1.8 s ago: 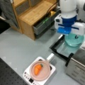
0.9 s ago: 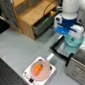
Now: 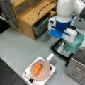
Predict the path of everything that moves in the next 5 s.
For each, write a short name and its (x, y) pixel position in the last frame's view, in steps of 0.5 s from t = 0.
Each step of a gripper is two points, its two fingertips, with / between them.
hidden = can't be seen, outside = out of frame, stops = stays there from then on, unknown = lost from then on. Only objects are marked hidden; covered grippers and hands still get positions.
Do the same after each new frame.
orange toy carrot: (38, 69) (38, 69) (38, 69) (38, 69) (38, 69) (38, 69) (38, 69) (38, 69) (38, 70) (39, 70) (40, 71)
pink pan with white handle: (41, 70) (41, 70) (41, 70) (41, 70) (41, 70) (41, 70) (41, 70) (41, 70) (41, 70) (42, 71) (43, 71)
gripper: (56, 38)/(65, 43) (51, 42)/(59, 49) (47, 48)/(56, 55) (46, 50)/(55, 56) (43, 54)/(52, 60) (41, 55)/(50, 62) (39, 57)/(48, 64) (36, 60)/(45, 67) (34, 62)/(42, 71) (35, 64)/(42, 74) (39, 66)/(47, 76)

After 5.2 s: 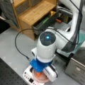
orange toy carrot: (40, 71) (41, 72) (41, 73) (41, 73) (42, 69) (45, 63) (47, 57) (48, 52) (47, 50) (47, 48) (49, 45)
gripper: (39, 65)/(47, 75) (39, 65)/(47, 75) (39, 66)/(46, 74) (41, 69)/(44, 72) (41, 65)/(45, 69) (44, 59)/(48, 63) (48, 52)/(52, 56) (49, 47)/(51, 51) (49, 46)/(49, 50) (48, 45)/(46, 49) (50, 43)/(46, 46)

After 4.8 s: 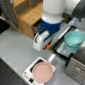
orange toy carrot: (46, 46) (52, 44) (58, 40) (64, 34) (68, 30) (71, 30) (73, 32) (73, 33) (74, 34) (73, 36) (72, 37)
gripper: (48, 44)/(45, 47) (54, 42)/(50, 45) (60, 37)/(57, 40) (66, 31)/(63, 34) (70, 27)/(68, 30) (72, 27)/(70, 30) (77, 31)/(74, 33) (77, 31)/(75, 34) (76, 29)/(73, 33) (77, 28)/(71, 34) (77, 29)/(73, 35)

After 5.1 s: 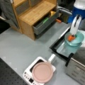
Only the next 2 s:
gripper: (76, 28)/(73, 35) (70, 25)/(74, 32) (67, 24)/(74, 30) (67, 24)/(77, 28) (66, 25)/(76, 29)

